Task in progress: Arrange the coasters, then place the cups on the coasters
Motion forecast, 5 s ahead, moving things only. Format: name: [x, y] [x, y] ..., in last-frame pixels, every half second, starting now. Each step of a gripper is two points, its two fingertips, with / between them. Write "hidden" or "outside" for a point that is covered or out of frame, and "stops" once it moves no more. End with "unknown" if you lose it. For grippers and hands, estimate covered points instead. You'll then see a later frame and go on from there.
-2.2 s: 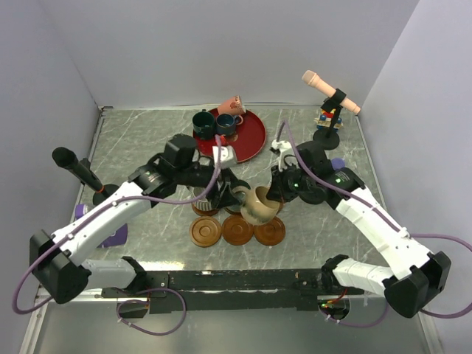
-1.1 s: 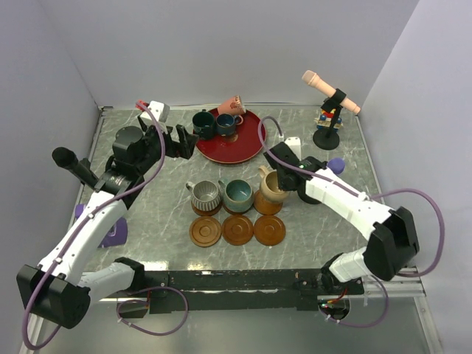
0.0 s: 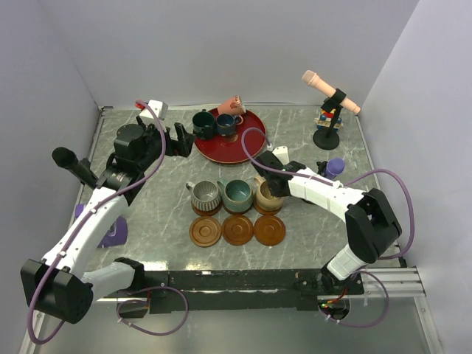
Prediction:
dark green mug: [204, 125] [204, 125] [204, 125] [204, 125] [204, 125] [204, 125] [204, 125] [203, 125] [204, 126] [211, 129] [220, 150]
robot's left gripper: [171, 129]/[195, 135] [171, 129]/[195, 135] [172, 129]/[196, 136] [172, 129]/[196, 136] [172, 130]/[196, 136] [176, 125]/[200, 123] [182, 120]/[201, 116] [191, 125]/[198, 124] [193, 128]/[193, 128] [205, 124]/[205, 124] [210, 152]/[210, 152]
robot's right gripper: [284, 191]/[285, 191] [283, 190]/[284, 190] [283, 190]/[285, 189] [276, 192]/[291, 189] [275, 188]/[292, 186] [281, 171]/[300, 169] [284, 169]/[301, 168] [281, 176]/[297, 174] [279, 176]/[296, 174] [266, 173]/[281, 172] [241, 166]/[255, 165]

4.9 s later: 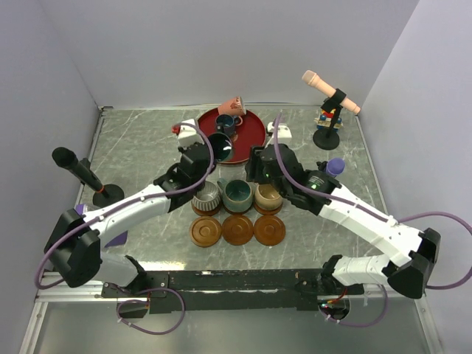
dark green mug: [219, 147] [223, 160] [226, 167] [239, 161] [237, 186] [214, 221] [207, 228] [204, 228] stops
robot's left gripper: [207, 145]/[207, 145] [212, 161]/[212, 161] [213, 166]/[214, 165] [195, 152]/[219, 148] [159, 119]/[180, 117] [151, 129]/[172, 127] [148, 128]/[169, 125] stops
robot's right gripper: [246, 166]/[261, 165] [233, 159]/[246, 159] [239, 165]/[239, 165] [255, 154]/[255, 154] [246, 178]/[246, 178] [223, 211]/[223, 211] [216, 215]/[216, 215] [213, 217]/[213, 217] [212, 217]/[212, 217] [211, 217]/[211, 217] [209, 217]/[213, 213]

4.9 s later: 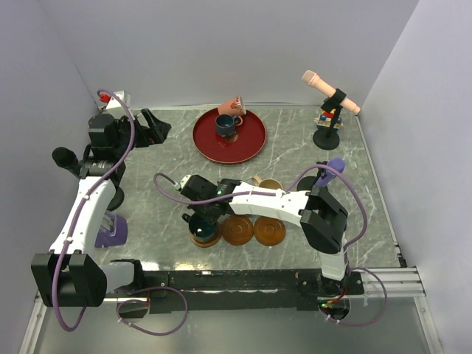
dark blue mug: [226, 125] [226, 125] [226, 125] [226, 125] [226, 125] [223, 130] [222, 130] [229, 129] [238, 156] [246, 178] [248, 184]
robot's left gripper: [148, 128]/[169, 125] [144, 127]/[166, 124] [146, 129]/[167, 125] [193, 119]/[212, 115] [204, 127]/[220, 123] [214, 130]/[218, 129] [211, 140]/[211, 140] [222, 120]/[222, 120] [230, 145]/[230, 145] [240, 166]/[240, 166] [244, 169]/[244, 169]
robot's right gripper: [210, 217]/[211, 215] [208, 218]/[214, 210] [201, 205]/[214, 191] [261, 160]/[278, 155] [274, 165]/[291, 162] [273, 167]/[289, 164] [272, 170]/[289, 167] [264, 160]/[280, 156] [257, 155]/[275, 151] [248, 169]/[264, 168] [244, 175]/[258, 176]

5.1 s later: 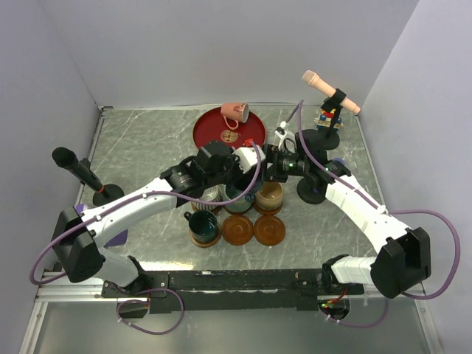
dark blue mug: [248, 184] [248, 183] [247, 177] [249, 164] [250, 163] [251, 162] [253, 165] [257, 187] [255, 196] [257, 198] [267, 190]
robot's left gripper: [244, 168]/[244, 168] [242, 163]/[245, 169] [214, 142]/[238, 156] [217, 163]/[239, 166] [238, 180]/[251, 181] [249, 177]/[254, 177] [251, 178]/[252, 179] [243, 195]/[244, 197] [241, 202]/[242, 204] [242, 203]/[243, 205] [220, 165]/[234, 188]
robot's right gripper: [244, 176]/[258, 177] [244, 177]/[255, 179] [246, 173]/[257, 176] [248, 161]/[259, 165] [248, 159]/[260, 164] [249, 158]/[261, 163] [252, 163]/[265, 166] [261, 173]/[278, 168] [257, 185]/[267, 180] [259, 187]/[259, 187] [275, 181]/[275, 180]

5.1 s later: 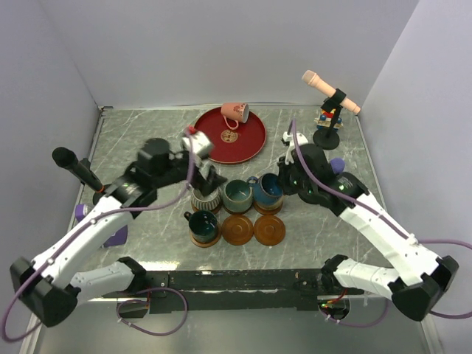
dark blue mug: [268, 189] [252, 213] hidden hidden hidden hidden hidden hidden [237, 228] stops
robot's left gripper: [212, 158]/[228, 179] [153, 128]/[178, 129] [153, 134]/[178, 133] [154, 133]/[178, 133] [155, 134]/[179, 133] [156, 134]/[180, 134] [156, 134]/[180, 134] [156, 134]/[180, 134] [159, 134]/[183, 135] [208, 114]/[228, 115] [227, 120]/[247, 122]
robot's right gripper: [277, 182]/[277, 182] [267, 208]/[267, 208] [254, 218]/[254, 218] [247, 219]/[248, 219] [249, 221]/[249, 221] [249, 222]/[249, 222] [248, 222]/[251, 221] [243, 221]/[259, 219] [247, 201]/[267, 200] [266, 165]/[285, 165] [261, 172]/[279, 172]

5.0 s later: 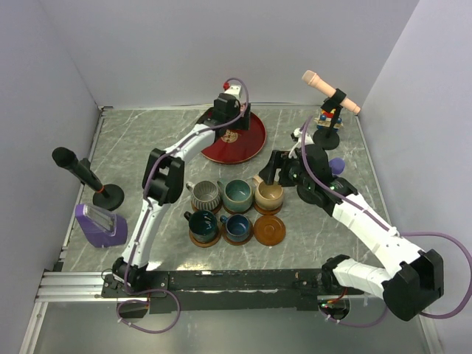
pink mug: [235, 114] hidden [229, 113] hidden [224, 118] [225, 117] [225, 115] [223, 103] [237, 161] [241, 169] [245, 175]
robot's left gripper: [227, 120]/[247, 123] [226, 113]/[246, 117] [218, 122]/[235, 126] [209, 118]/[225, 120] [213, 114]/[225, 115] [215, 113]/[216, 113] [220, 112]/[220, 112] [214, 99]/[214, 99] [231, 156]/[232, 157] [241, 163]/[241, 163] [245, 167]/[245, 167]
robot's right gripper: [260, 173]/[278, 173] [254, 177]/[270, 177] [255, 178]/[271, 178] [255, 180]/[271, 180] [255, 181]/[271, 180] [256, 182]/[272, 181] [266, 160]/[286, 158] [262, 164]/[281, 159] [253, 170]/[273, 167] [251, 171]/[271, 168] [258, 170]/[265, 169]

